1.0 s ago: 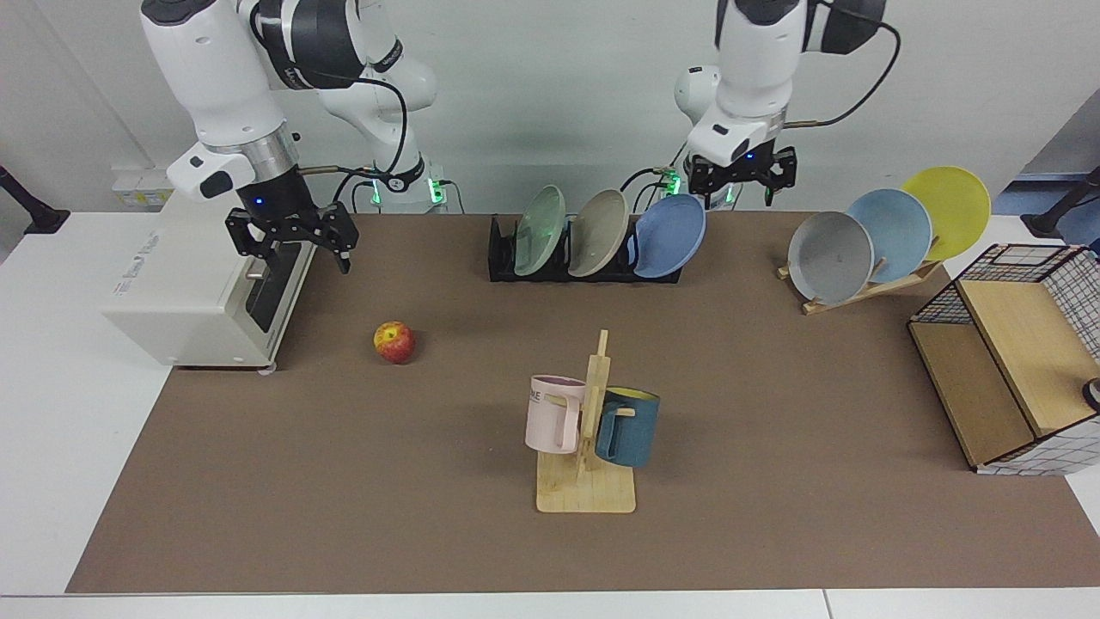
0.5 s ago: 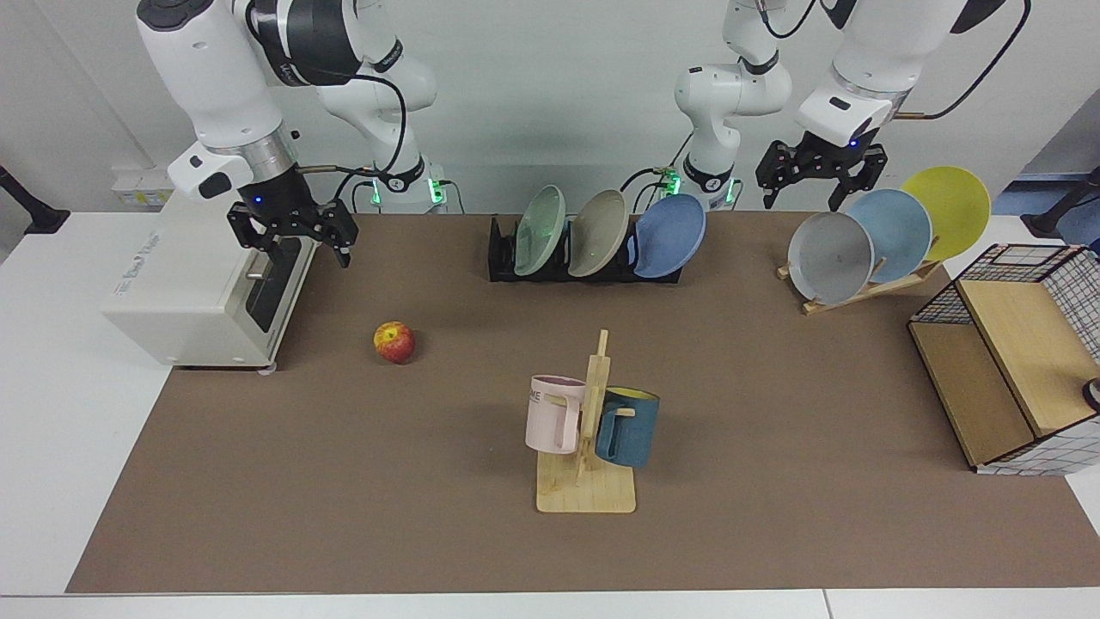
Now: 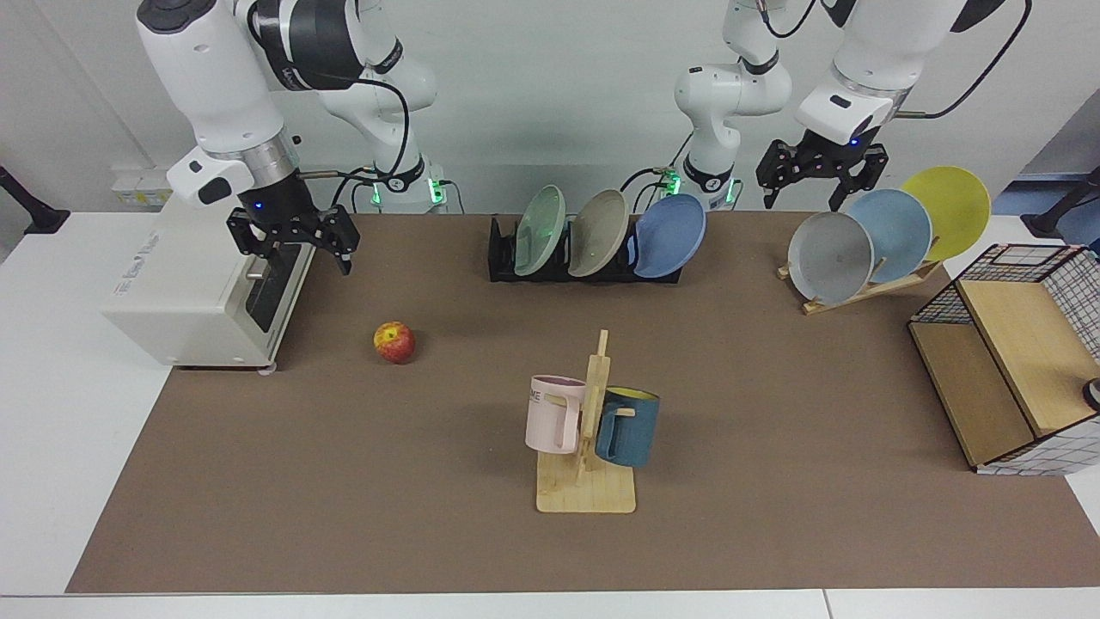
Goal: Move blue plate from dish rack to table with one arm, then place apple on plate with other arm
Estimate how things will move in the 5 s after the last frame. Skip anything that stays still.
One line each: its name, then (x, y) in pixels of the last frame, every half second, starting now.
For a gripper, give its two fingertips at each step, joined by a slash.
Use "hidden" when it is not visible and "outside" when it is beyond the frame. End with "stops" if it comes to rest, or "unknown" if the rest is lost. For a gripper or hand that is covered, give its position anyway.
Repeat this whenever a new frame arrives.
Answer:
blue plate: (667, 236) (667, 236) (667, 236) (667, 236) (666, 236) (672, 232) (683, 243) (668, 294) (632, 337) (597, 344) (565, 347)
red apple: (394, 342) (394, 342) (394, 342) (394, 342) (394, 342) (391, 340) (374, 324) (346, 299) (338, 290) (362, 291) (402, 298)
left gripper: (275, 270)/(347, 273) (301, 304)/(368, 307) (353, 372)/(411, 372) (372, 375)/(424, 373) (374, 364)/(424, 362) (370, 348)/(416, 345) (352, 332)/(397, 329) (322, 307)/(372, 304) (314, 297)/(366, 295) (337, 299)/(388, 296) (379, 306)/(428, 303)
right gripper: (768, 206)/(834, 210) (757, 209)/(821, 213) (731, 214)/(790, 220) (701, 228)/(753, 233) (690, 231)/(729, 235) (690, 223)/(705, 227) (710, 230)/(718, 233) (700, 280)/(707, 284) (663, 326)/(670, 332) (633, 333)/(642, 339) (617, 336)/(629, 341)

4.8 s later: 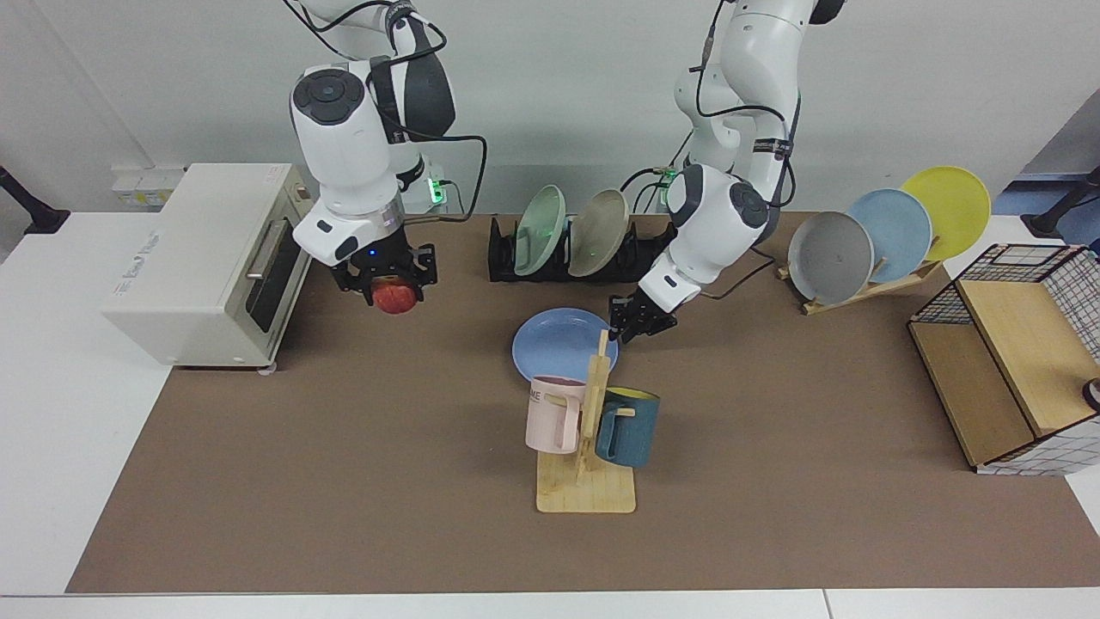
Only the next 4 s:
red apple: (394, 294) (418, 305) (459, 316) (532, 328) (561, 338) (571, 337) stops
left gripper: (369, 303)/(419, 299) (395, 314)/(443, 310) (437, 324)/(482, 322) (512, 334)/(553, 334) (541, 344)/(582, 346) (501, 343)/(550, 344) (413, 343)/(478, 343) (289, 327)/(359, 325) (265, 278)/(333, 275)
right gripper: (610, 335)/(621, 342) (629, 336)/(645, 340) (667, 314)/(689, 316) (743, 239)/(775, 240) (767, 204)/(820, 208) (773, 204)/(838, 209) (782, 206)/(847, 213) (796, 204)/(861, 209) (801, 202)/(867, 207)

